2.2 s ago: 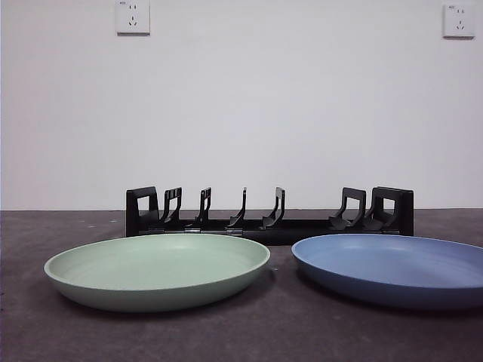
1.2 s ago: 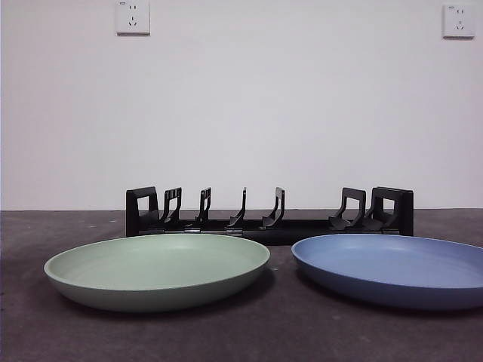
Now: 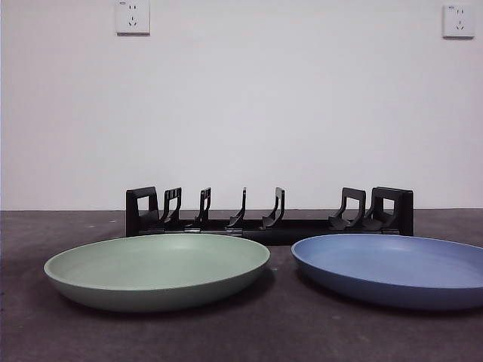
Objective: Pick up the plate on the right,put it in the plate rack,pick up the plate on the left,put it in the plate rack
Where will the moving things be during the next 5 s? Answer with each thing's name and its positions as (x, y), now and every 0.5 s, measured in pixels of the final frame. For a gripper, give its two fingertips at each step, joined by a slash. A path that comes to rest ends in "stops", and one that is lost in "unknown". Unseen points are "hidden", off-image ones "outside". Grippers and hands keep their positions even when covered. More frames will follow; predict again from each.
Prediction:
blue plate: (404, 270) (404, 270) (404, 270) (404, 270) (394, 244) (360, 160) (315, 50) (317, 44) (304, 36) (273, 29) (234, 46)
left gripper: outside outside outside outside outside outside (210, 67)/(251, 18) (239, 42)/(246, 31) (249, 40)/(253, 32) (251, 38)/(254, 30) outside
right gripper: outside (456, 158)/(481, 170) (455, 234)/(481, 244) (468, 261)/(481, 267) (464, 232)/(470, 236) (435, 152)/(442, 156) (404, 58)/(410, 63) (406, 56)/(412, 60) (372, 26)/(396, 58) (353, 15)/(382, 57) outside

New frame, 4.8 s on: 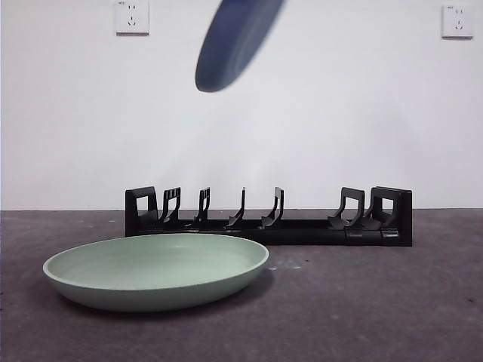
blue plate: (242, 26) (221, 81) (208, 114) (204, 139) (192, 161) (188, 168) (187, 171) stops
left gripper: outside (231, 50)/(233, 46) (219, 85)/(222, 81) (215, 109)/(217, 104) (205, 133)/(207, 129) (198, 144)/(205, 140) (185, 148)/(206, 143) (167, 80)/(190, 70) outside outside outside
right gripper: outside outside outside (372, 1)/(408, 33) (369, 1)/(404, 32) (368, 0)/(403, 32) (368, 0)/(403, 32) (363, 0)/(399, 32) (291, 91)/(331, 116) (243, 215)/(286, 229) (236, 238)/(279, 245)

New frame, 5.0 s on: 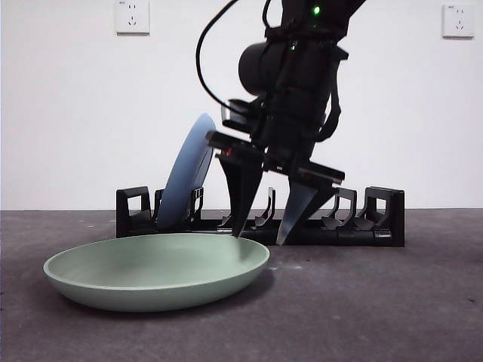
green plate: (157, 271) (157, 271) (159, 260) (177, 175) (210, 53) (213, 20) (213, 6) (222, 7) (253, 17) (273, 51) (272, 89)
left gripper: outside (35, 13)/(72, 13) (41, 21)/(83, 20) (43, 11)/(95, 11) outside outside outside outside outside outside (276, 90)/(286, 91)
right gripper: (236, 238)/(279, 244) (241, 249)/(271, 253) (253, 248)/(267, 250) (271, 162)/(278, 164) (302, 62)/(309, 67) (291, 43)/(299, 50) (280, 23)/(299, 48) outside outside outside outside

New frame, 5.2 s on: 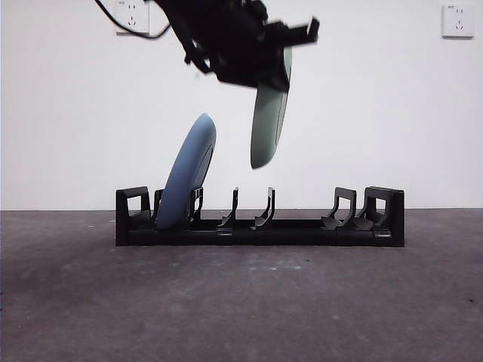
green plate: (272, 103) (261, 155) (255, 173) (261, 174) (267, 175) stops
left gripper: (276, 90)/(286, 91) (267, 143)/(277, 144) (262, 164)/(273, 165) (261, 157)/(280, 158) (262, 145)/(290, 146) outside outside outside outside outside outside

